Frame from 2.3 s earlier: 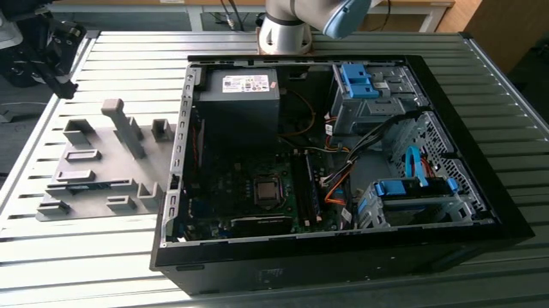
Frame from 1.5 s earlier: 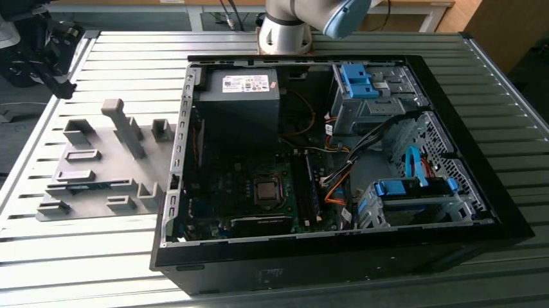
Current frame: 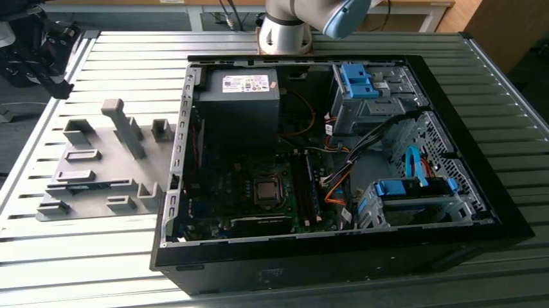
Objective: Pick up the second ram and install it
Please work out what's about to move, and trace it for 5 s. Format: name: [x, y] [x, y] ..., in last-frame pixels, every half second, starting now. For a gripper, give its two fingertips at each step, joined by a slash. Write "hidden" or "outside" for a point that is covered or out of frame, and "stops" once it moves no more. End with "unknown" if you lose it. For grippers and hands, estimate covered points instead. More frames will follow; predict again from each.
gripper: [69, 100]/[68, 100] [68, 100]/[68, 100] [68, 100]/[68, 100] [69, 100]/[66, 100] [70, 100]/[65, 100] [70, 100]/[64, 100] [69, 100]/[64, 100] [68, 100]/[63, 100] [68, 100]/[63, 100] [82, 98]/[44, 98] [83, 98]/[42, 98]

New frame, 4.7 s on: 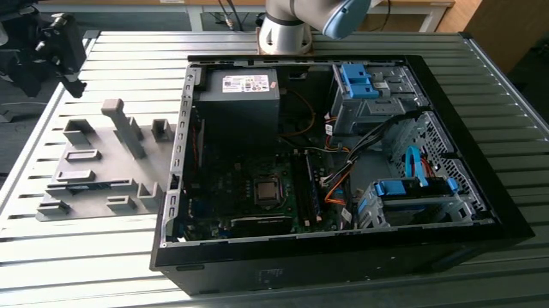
gripper: [82, 98]/[43, 98] [84, 98]/[40, 97] [84, 98]/[40, 97] [80, 98]/[43, 98] [78, 99]/[46, 99] [62, 100]/[62, 100] [62, 100]/[62, 100] [75, 99]/[46, 99] [77, 99]/[43, 99] stops

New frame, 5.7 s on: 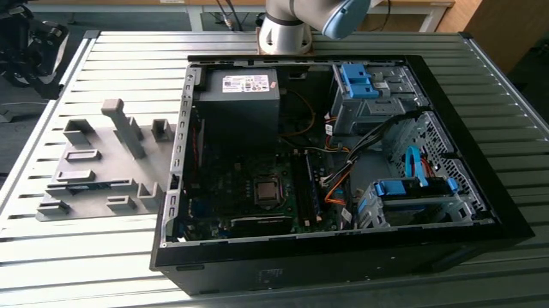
gripper: [58, 100]/[58, 100] [58, 100]/[58, 100] [61, 100]/[55, 100] [61, 100]/[54, 100] [63, 100]/[51, 100] [64, 100]/[49, 100] stops

